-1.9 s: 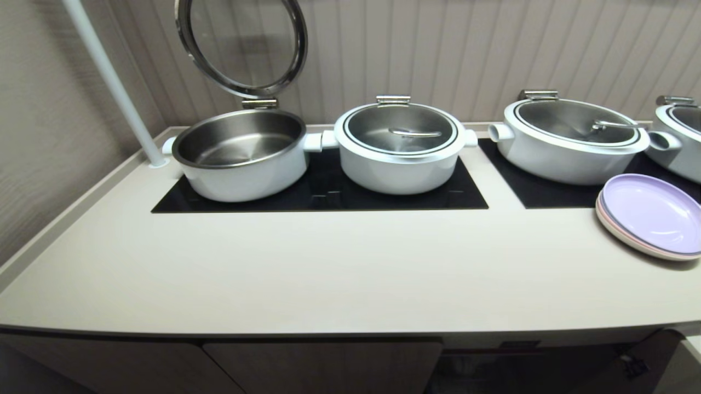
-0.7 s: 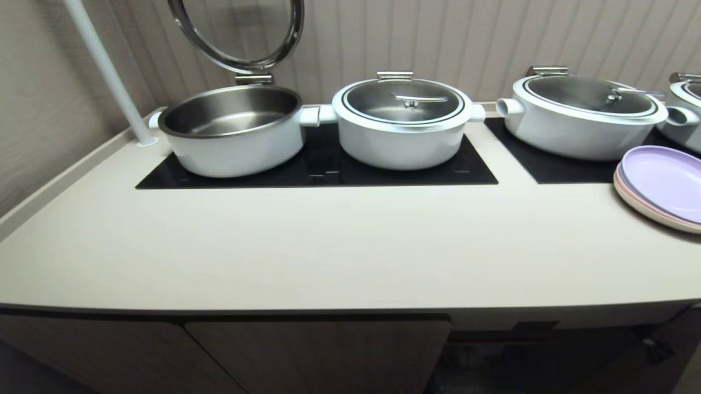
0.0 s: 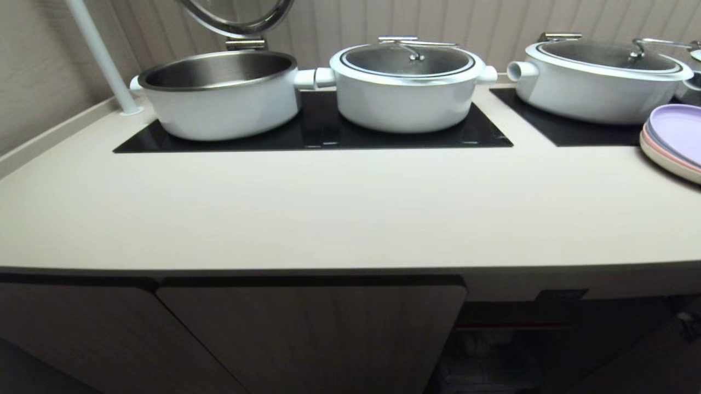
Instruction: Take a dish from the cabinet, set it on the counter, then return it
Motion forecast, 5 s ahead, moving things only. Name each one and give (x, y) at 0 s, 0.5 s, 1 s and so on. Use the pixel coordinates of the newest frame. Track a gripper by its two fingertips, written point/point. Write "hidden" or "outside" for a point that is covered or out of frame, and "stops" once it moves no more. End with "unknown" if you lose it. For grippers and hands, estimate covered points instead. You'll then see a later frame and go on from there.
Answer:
green plate: hidden hidden hidden hidden hidden hidden hidden (553, 393) (559, 393) (569, 393) (576, 393)

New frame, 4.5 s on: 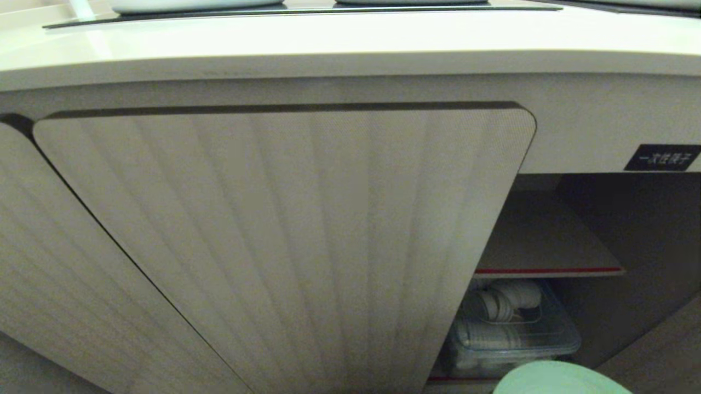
green plate: (570, 393) (577, 393) (586, 389) (588, 375) (580, 355) (571, 336) (564, 322) (558, 307) (553, 291) (550, 280) (548, 268)
robot's right gripper: outside outside outside outside outside (643, 380)/(647, 383) (631, 366)/(634, 370) (618, 348)/(622, 351) (609, 331)/(612, 334) (602, 321)/(605, 324) (596, 308)/(599, 312)

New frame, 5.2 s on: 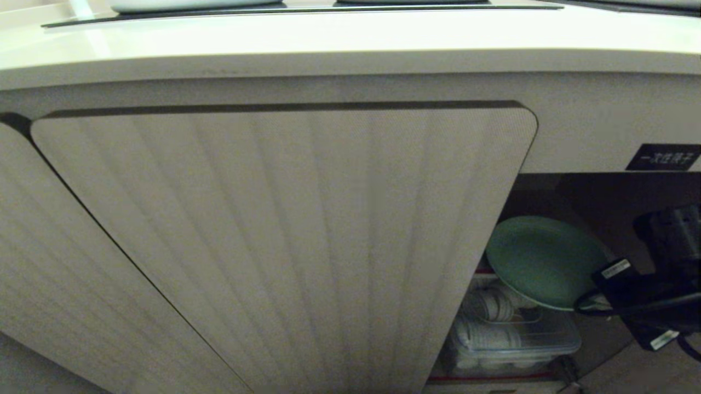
green plate: (548, 264) (547, 258) (545, 255) (544, 246) (542, 241) (540, 237) (538, 236) (536, 236) (534, 235) (532, 230) (530, 229)
robot's right gripper: (595, 302)/(598, 305) (591, 297)/(593, 300) (586, 294)/(588, 297) (579, 285)/(581, 288) (575, 277)/(576, 280) (571, 274)/(573, 277) (569, 274)/(570, 277) (569, 277)/(571, 280) (566, 274)/(567, 277) (561, 268)/(563, 271) (558, 264)/(559, 267)

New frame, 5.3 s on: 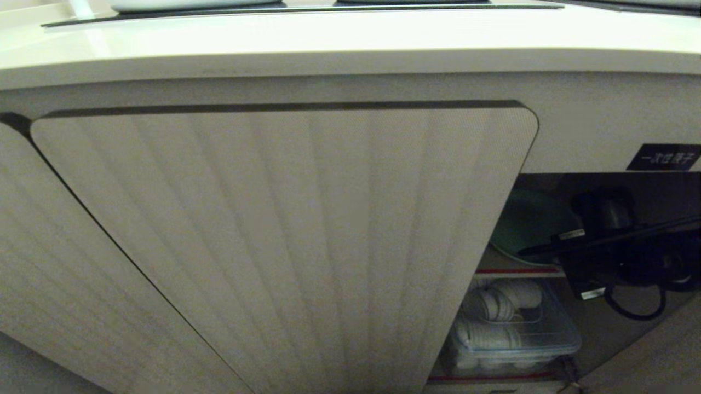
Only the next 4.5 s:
robot's right gripper: (556, 264)/(557, 267) (554, 265)/(555, 268) (551, 266)/(553, 269) (549, 266)/(550, 268) (547, 262)/(551, 270) (542, 248)/(557, 282) (542, 244)/(562, 287) (543, 243)/(568, 290) (545, 244)/(573, 293) (549, 244)/(579, 294)

